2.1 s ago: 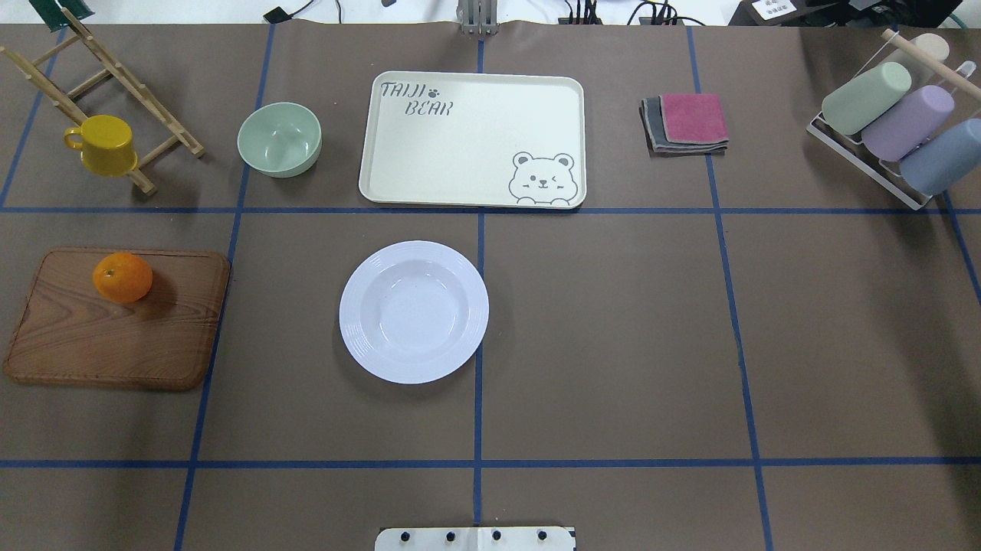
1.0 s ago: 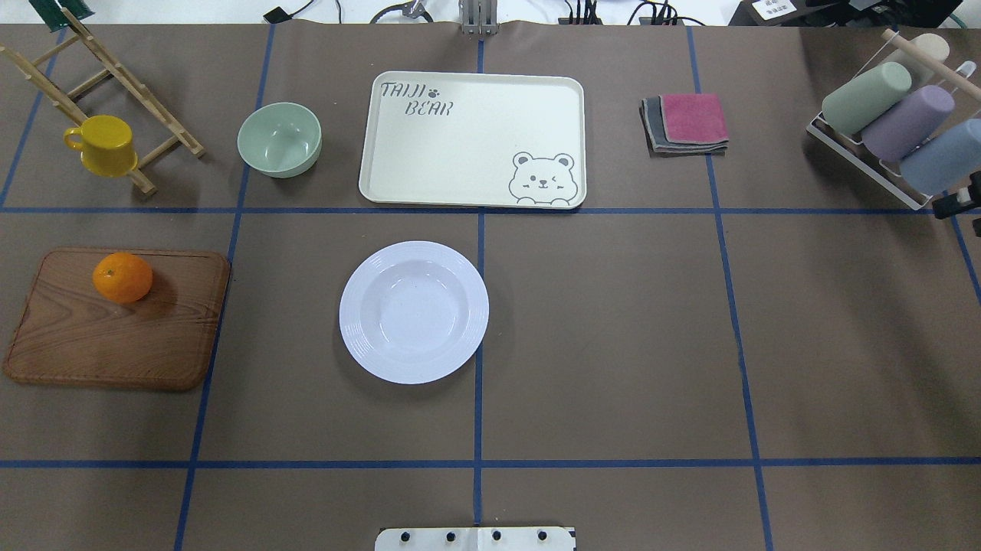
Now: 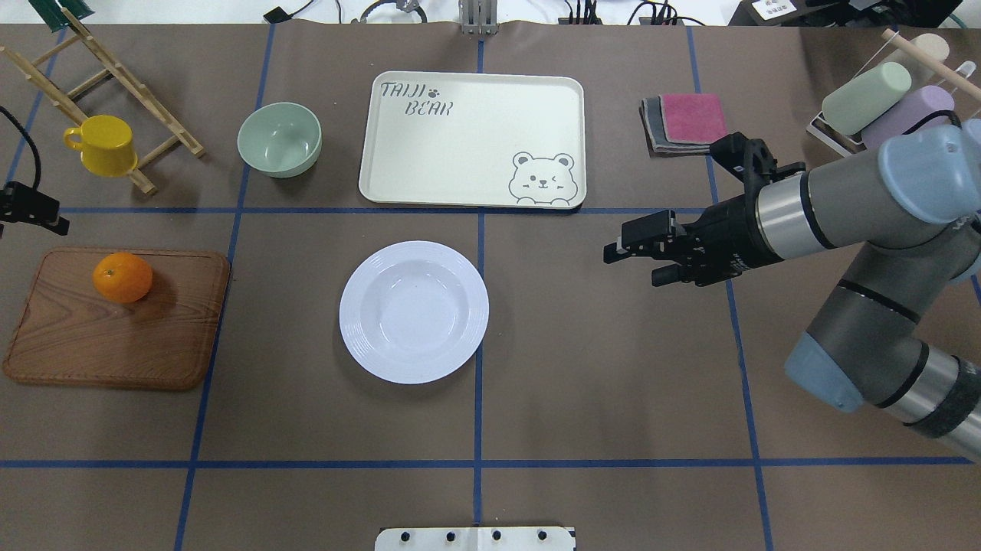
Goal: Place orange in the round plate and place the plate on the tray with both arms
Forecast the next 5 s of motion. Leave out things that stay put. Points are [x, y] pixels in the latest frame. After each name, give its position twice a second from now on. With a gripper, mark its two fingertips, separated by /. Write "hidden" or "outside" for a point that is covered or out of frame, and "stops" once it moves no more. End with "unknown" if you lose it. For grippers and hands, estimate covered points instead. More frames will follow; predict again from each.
orange: [123, 277] [123, 277] [123, 277] [126, 278] [145, 269] [243, 276] [353, 284] [396, 303] [392, 313] [386, 320] [374, 306]
robot's left gripper: [1, 232]/[63, 229] [73, 255]/[133, 251] [82, 264]/[140, 260] [98, 274]/[154, 269] [120, 270]/[166, 265] [212, 247]/[258, 236] [332, 279]/[377, 265] [372, 305]/[420, 289] [364, 306]/[419, 288] [330, 285]/[387, 267] [290, 262]/[349, 246]
robot's right gripper: [607, 256]/[651, 278] [559, 285]/[605, 304] [539, 299]/[586, 316] [536, 303]/[583, 320] [533, 302]/[580, 319] [506, 274]/[546, 294] [489, 275]/[528, 295] [473, 285]/[512, 306] [463, 294]/[503, 315] [447, 304]/[488, 324] [432, 310]/[468, 328]

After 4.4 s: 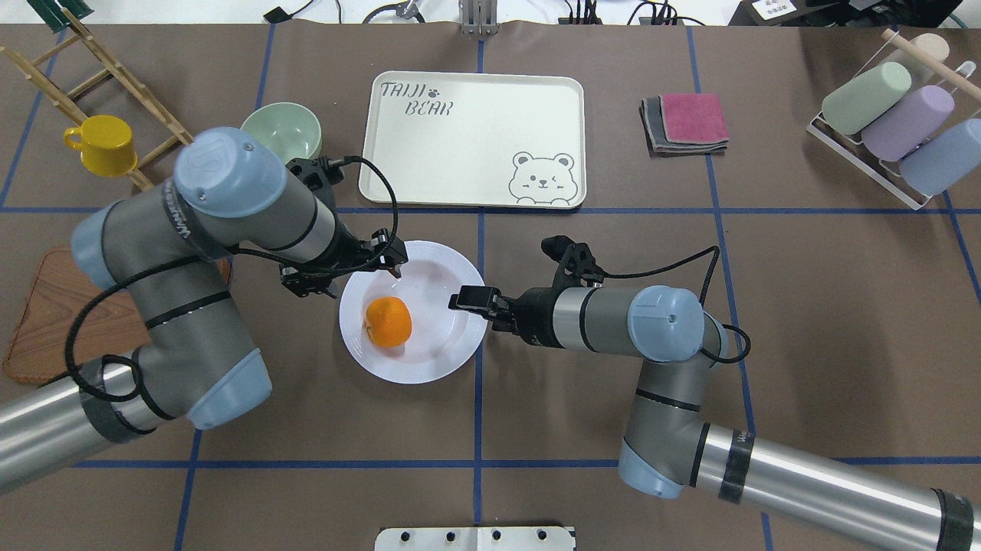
orange: [388, 321] [375, 308] [363, 295] [355, 277] [355, 187] [427, 116] [444, 120] [453, 126] stops
white round plate: [414, 311] [403, 306] [393, 302] [381, 289] [379, 206] [429, 133] [447, 133] [456, 141] stops
robot's left gripper: [338, 289]/[394, 271] [293, 264]/[353, 248] [277, 257]/[337, 242] [239, 245]/[301, 232] [143, 210]/[206, 211] [65, 172]/[128, 183] [51, 166]/[114, 179] [48, 164]/[112, 177] [45, 162]/[109, 175] [30, 155]/[94, 170] outside
robot's right gripper: [451, 303]/[491, 323] [433, 310]/[471, 329] [434, 300]/[448, 308] [430, 292]/[432, 293] [426, 219]/[427, 220] [464, 160]/[465, 162] [476, 160]/[477, 162] [478, 158]/[485, 172] [476, 144]/[508, 185] [528, 173]/[576, 196] [657, 143]/[705, 154]

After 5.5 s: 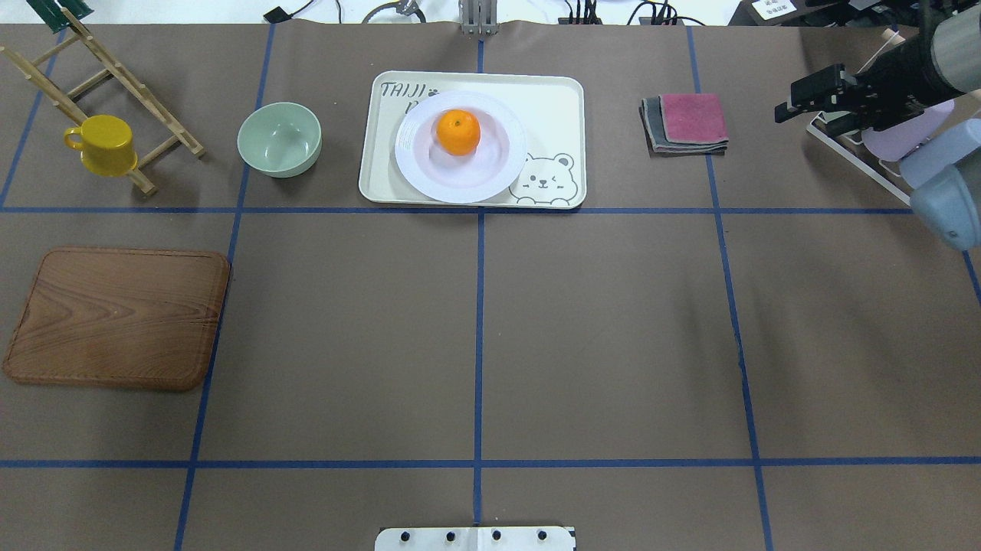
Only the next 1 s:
robot's right gripper: [779, 121]/[828, 134] [896, 172]/[951, 170] outside

